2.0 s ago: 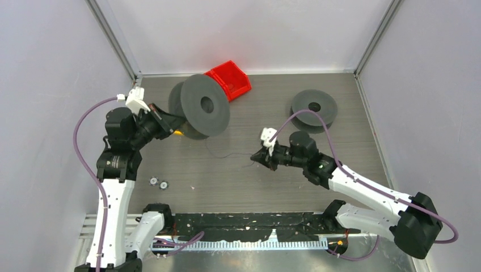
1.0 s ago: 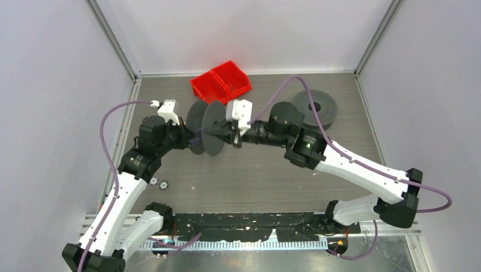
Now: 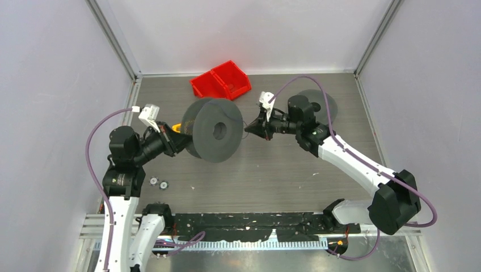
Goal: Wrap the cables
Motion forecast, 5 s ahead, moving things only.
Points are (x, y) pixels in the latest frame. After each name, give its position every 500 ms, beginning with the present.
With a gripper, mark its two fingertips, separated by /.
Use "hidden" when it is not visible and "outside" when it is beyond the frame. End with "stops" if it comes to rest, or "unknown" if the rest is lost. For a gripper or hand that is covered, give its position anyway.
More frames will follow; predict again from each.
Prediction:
dark grey spool: (212, 129) (216, 131) (219, 137) (217, 122) (208, 102) (207, 100) (210, 106) (212, 109) (212, 113) (216, 118) (221, 121)
thin purple cable: (230, 128) (234, 125) (241, 114) (241, 126) (228, 139) hidden hidden hidden hidden hidden hidden
robot's left gripper: (193, 136)/(193, 136) (195, 135)/(196, 135) (199, 140)/(199, 141) (196, 128)/(197, 129) (191, 115)/(191, 115) (189, 115)/(189, 115) (196, 124)/(196, 124) (198, 126)/(198, 126) (199, 128)/(199, 127) (202, 136)/(203, 136) (210, 136)/(210, 135)
robot's right gripper: (246, 129)/(246, 128) (255, 119)/(255, 119) (262, 108)/(262, 108) (259, 127)/(259, 126) (238, 139)/(238, 139) (218, 135)/(218, 135) (220, 130)/(220, 130) (221, 128)/(221, 128) (223, 131)/(223, 131) (227, 137)/(227, 138) (230, 138)/(230, 138)

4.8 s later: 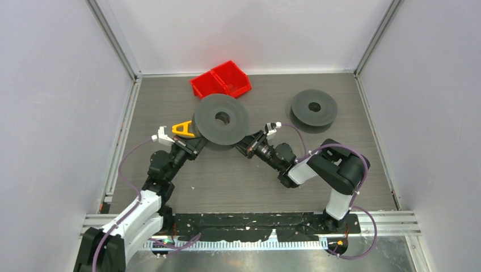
dark grey spool: (220, 121) (222, 120) (223, 120) (223, 118) (223, 117) (225, 118) (227, 121) (230, 128) (233, 136) (237, 141) (237, 143)
thin purple cable: hidden hidden hidden (239, 131) (241, 132) (245, 134) (248, 138) (248, 145) (248, 152) (249, 158) (251, 161)
robot's left gripper: (208, 137)/(208, 136) (211, 136)/(211, 136) (211, 136)/(211, 136) (211, 133)/(211, 133) (210, 132)/(210, 132) (210, 134)/(210, 133) (211, 135)/(211, 135) (212, 136)/(213, 136) (215, 144)/(215, 144) (217, 147)/(217, 146) (217, 148)/(217, 148)
robot's right gripper: (229, 138)/(229, 138) (231, 140)/(231, 141) (234, 140)/(234, 142) (236, 141)/(237, 142) (241, 148)/(242, 149) (248, 157)/(253, 152) (254, 166)/(259, 156) (260, 166)/(260, 155) (264, 164)/(259, 155) (266, 168)/(258, 162) (274, 163)/(264, 160)

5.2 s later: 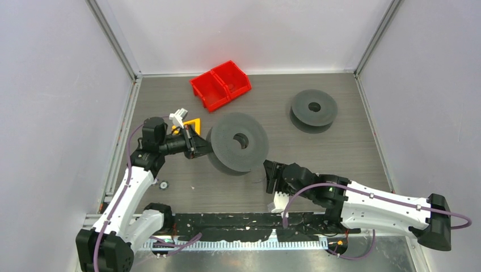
dark grey spool: (238, 144) (238, 145) (238, 146) (233, 135) (230, 133) (229, 136) (225, 143) (223, 145) (222, 145) (221, 146) (220, 149)
thin purple cable: (251, 162) (252, 162) (253, 162) (239, 160) (223, 150) hidden hidden hidden hidden hidden (223, 143)
robot's right gripper: (273, 164)/(263, 162) (270, 170)/(260, 170) (266, 170)/(261, 170) (240, 172)/(240, 171) (218, 162)/(218, 162) (207, 147)/(207, 147) (212, 142)/(212, 141) (215, 138)/(215, 138) (216, 135)/(217, 135) (218, 133)/(219, 133) (232, 127)/(234, 128)

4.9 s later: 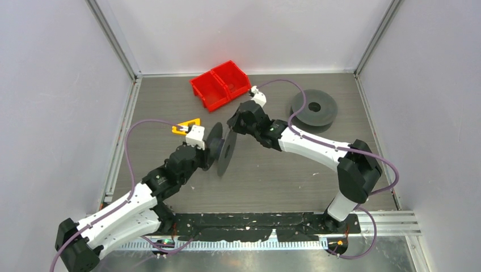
dark grey spool: (220, 149) (219, 152) (217, 154) (219, 157) (219, 164) (220, 169) (222, 172) (223, 174) (223, 174) (225, 174) (228, 174)
thin purple cable: (223, 142) (221, 147) (219, 151) (222, 152) (223, 156) (223, 160) stops
robot's left gripper: (207, 147)/(208, 147) (209, 145)/(210, 145) (209, 145)/(210, 145) (211, 148)/(211, 148) (211, 153)/(212, 153) (213, 157)/(214, 158) (216, 160)/(216, 160) stops
robot's right gripper: (228, 123)/(230, 124) (236, 132)/(239, 133) (248, 131)/(255, 131) (259, 134)/(266, 130) (253, 133)/(260, 126) (240, 142)/(243, 138) (241, 151)/(244, 149) (238, 154)/(241, 151) (239, 158)/(242, 156) (239, 160)/(239, 159) (241, 155)/(241, 155)

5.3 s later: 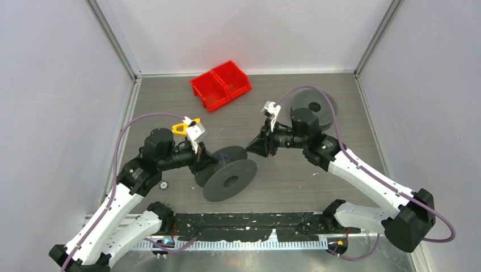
dark grey spool: (225, 173) (221, 174) (219, 174) (220, 174) (223, 176) (224, 175) (224, 173) (223, 173) (224, 172) (222, 167) (220, 163)
thin purple cable: (223, 160) (222, 160) (221, 160) (221, 160) (222, 159) (222, 155) (222, 154) (222, 153) hidden (219, 147) (219, 147)
robot's left gripper: (218, 159)/(218, 159) (215, 158)/(215, 159) (214, 158)/(215, 159) (214, 158)/(214, 158) (217, 159)/(217, 160) (217, 155)/(217, 156) (216, 153)/(217, 153) (217, 150)/(218, 150) (217, 146)/(217, 147) (214, 144)/(214, 145) (212, 141)/(212, 141)
robot's right gripper: (246, 149)/(249, 145) (231, 131)/(237, 126) (218, 152)/(224, 147) (220, 153)/(222, 151) (226, 156)/(226, 155) (225, 150)/(225, 150) (229, 148)/(229, 147) (233, 156)/(233, 155) (233, 159)/(233, 157) (248, 148)/(251, 144) (252, 158)/(257, 147)

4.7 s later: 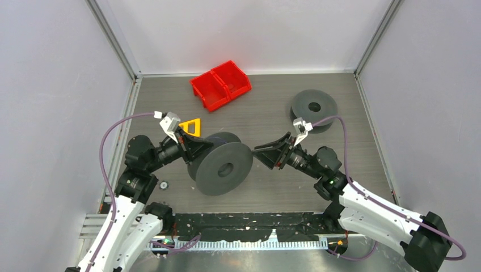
dark grey spool: (220, 163) (220, 163) (223, 165) (226, 167) (229, 164) (232, 161) (233, 161) (236, 159) (246, 155) (248, 152) (249, 150)
thin purple cable: (219, 147) (219, 147) hidden hidden hidden hidden hidden hidden (228, 162) (229, 159) (229, 158)
robot's left gripper: (212, 141)/(212, 142) (212, 141)/(212, 142) (212, 142)/(213, 143) (215, 145)/(216, 146) (217, 144)/(218, 145) (216, 145)/(218, 146) (215, 145)/(219, 147) (212, 143)/(217, 145) (205, 139)/(213, 142) (197, 143)/(205, 144) (210, 166)/(216, 164)
robot's right gripper: (252, 151)/(255, 147) (247, 155)/(252, 142) (241, 156)/(241, 152) (245, 152)/(245, 152) (246, 150)/(246, 149) (249, 149)/(249, 148) (250, 148)/(250, 147) (252, 146)/(252, 146) (256, 140)/(257, 140) (258, 133)/(259, 133) (259, 135)/(259, 135)

